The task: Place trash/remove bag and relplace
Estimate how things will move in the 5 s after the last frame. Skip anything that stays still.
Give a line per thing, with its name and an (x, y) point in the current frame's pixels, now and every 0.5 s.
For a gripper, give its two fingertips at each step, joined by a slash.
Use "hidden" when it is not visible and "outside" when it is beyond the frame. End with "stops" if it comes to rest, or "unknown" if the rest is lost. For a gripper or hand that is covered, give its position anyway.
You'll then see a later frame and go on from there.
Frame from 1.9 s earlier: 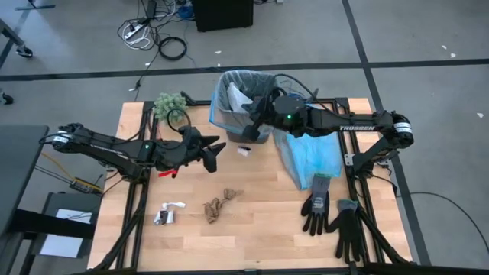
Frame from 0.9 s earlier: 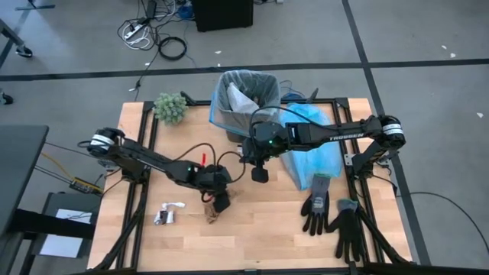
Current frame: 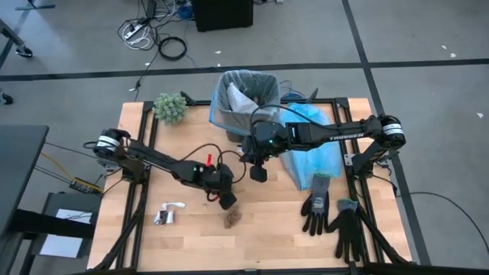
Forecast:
small crumpled brown paper: hidden (232, 152) (232, 99) (238, 99) (244, 99) (250, 99) (241, 104) (241, 104) (242, 99) stops
robot's left gripper: (230, 189)/(230, 190) (230, 149)/(231, 150) (229, 97)/(229, 98) (234, 88)/(236, 91) (231, 86)/(240, 95) (235, 93)/(243, 100) (205, 85)/(213, 95) (183, 104)/(193, 112) (186, 117)/(194, 124) (188, 119)/(197, 126) (184, 126)/(193, 133)
robot's right gripper: (239, 161)/(239, 161) (246, 156)/(246, 156) (244, 168)/(244, 168) (244, 173)/(244, 173) (242, 175)/(242, 175) (238, 175)/(238, 175) (241, 165)/(241, 163) (239, 158)/(240, 149) (242, 150)/(243, 145) (244, 156)/(244, 156) (226, 149)/(226, 149)

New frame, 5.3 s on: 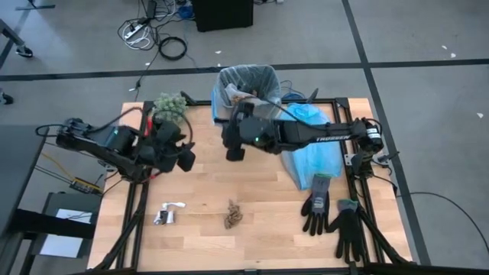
gray trash bin with blue liner: (246, 100) (246, 100) (246, 100) (246, 100) (245, 102) (241, 118) (238, 134) (236, 138) (236, 141) stops
small crumpled brown paper: (241, 99) hidden hidden hidden (239, 102) (235, 118) (231, 134) (229, 138) (228, 142) stops
robot's left gripper: (187, 137)/(195, 144) (201, 156)/(209, 163) (203, 164)/(210, 170) (203, 168)/(210, 174) (203, 168)/(210, 174) (203, 168)/(210, 173) (203, 170)/(210, 175) (202, 171)/(210, 176) (191, 193)/(196, 200) (174, 200)/(178, 210) (172, 199)/(177, 207)
robot's right gripper: (221, 122)/(221, 122) (230, 100)/(230, 100) (238, 91)/(239, 89) (239, 112)/(241, 103) (248, 108)/(248, 101) (244, 119)/(244, 119) (240, 143)/(240, 143) (239, 146)/(239, 140) (226, 154)/(226, 145) (231, 136)/(231, 127) (231, 132)/(231, 124)

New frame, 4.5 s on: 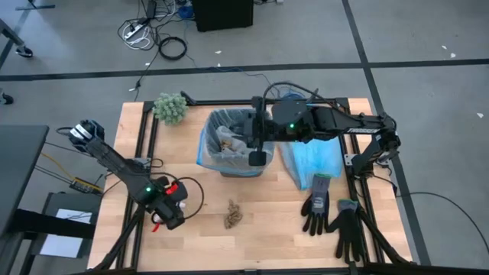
white wrapper strip: (174, 205) (175, 204) (177, 201) (178, 184) (188, 149) (208, 128) (229, 122) hidden (231, 134) stops
robot's left gripper: (174, 200)/(178, 210) (172, 199)/(177, 207) (174, 202)/(175, 202) (181, 193)/(181, 194) (184, 147)/(184, 147) (208, 117)/(208, 117) (231, 122)/(232, 123) (233, 116)/(241, 127) (217, 121)/(224, 132) (203, 159)/(209, 170) (198, 181)/(202, 194)
robot's right gripper: (231, 136)/(231, 127) (231, 132)/(231, 124) (231, 129)/(232, 121) (239, 121)/(240, 113) (247, 121)/(249, 113) (256, 127)/(257, 120) (262, 137)/(263, 130) (265, 151)/(266, 141) (251, 178)/(249, 169) (235, 203)/(232, 194) (228, 210)/(226, 200)

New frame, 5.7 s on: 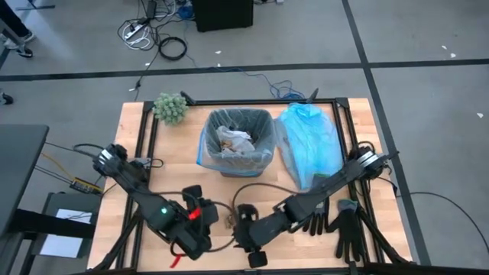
large crumpled brown paper: (232, 215) (232, 215) (232, 215) (233, 214) hidden hidden hidden (248, 154) hidden hidden hidden
robot's left gripper: (210, 207)/(212, 221) (200, 223)/(204, 236) (190, 217)/(196, 229) (189, 213)/(195, 225) (189, 212)/(194, 224) (201, 204)/(205, 216) (223, 193)/(226, 207) (229, 163)/(235, 176) (234, 139)/(241, 151) (256, 143)/(258, 155) (270, 142)/(270, 155)
robot's right gripper: (233, 248)/(231, 238) (233, 229)/(233, 221) (233, 222)/(233, 214) (238, 219)/(238, 212) (240, 217)/(240, 217) (232, 209)/(232, 209) (244, 188)/(244, 188) (247, 160)/(247, 160) (244, 136)/(245, 135) (244, 133)/(244, 124) (253, 126)/(254, 114)

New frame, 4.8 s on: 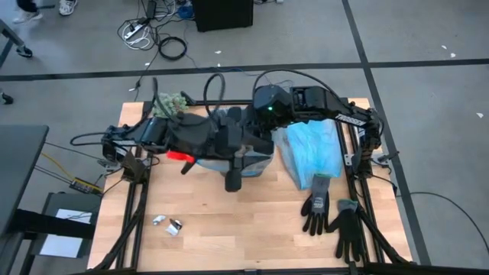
robot's left gripper: (269, 144)/(270, 157) (284, 135)/(282, 147) (314, 136)/(310, 146) (310, 138)/(308, 148) (261, 109)/(260, 119) (194, 108)/(195, 118) (170, 116)/(173, 125) (172, 156)/(174, 163) (176, 182)/(177, 189) (166, 196)/(167, 202) (163, 203)/(165, 209)
robot's right gripper: (247, 133)/(248, 121) (270, 113)/(272, 100) (293, 114)/(295, 102) (301, 109)/(306, 97) (291, 109)/(297, 97) (270, 119)/(274, 107) (258, 135)/(258, 123) (256, 133)/(256, 121) (256, 129)/(257, 117) stops

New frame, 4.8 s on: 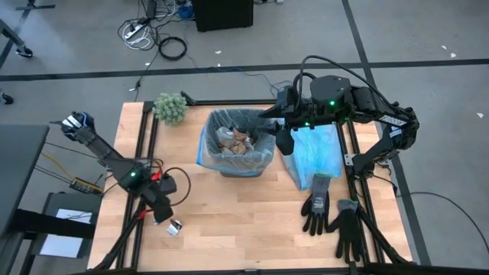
small silver wrapper scrap: (159, 219) hidden hidden hidden hidden hidden (197, 168) (223, 140) hidden hidden hidden
robot's left gripper: (165, 202)/(168, 207) (158, 208)/(160, 214) (161, 215)/(164, 221) (162, 217)/(163, 217) (168, 209)/(168, 209) (185, 187)/(185, 187) (204, 162)/(204, 163) (225, 132)/(225, 133) (234, 126)/(238, 135) (218, 141)/(220, 151) (188, 171)/(191, 181)
robot's right gripper: (255, 127)/(257, 115) (255, 127)/(257, 116) (252, 122)/(254, 111) (250, 122)/(252, 111) (251, 124)/(252, 114) (251, 118)/(253, 109) (253, 121)/(254, 112) (254, 122)/(256, 113) (256, 124)/(257, 116) (239, 141)/(240, 132) (234, 154)/(231, 145)

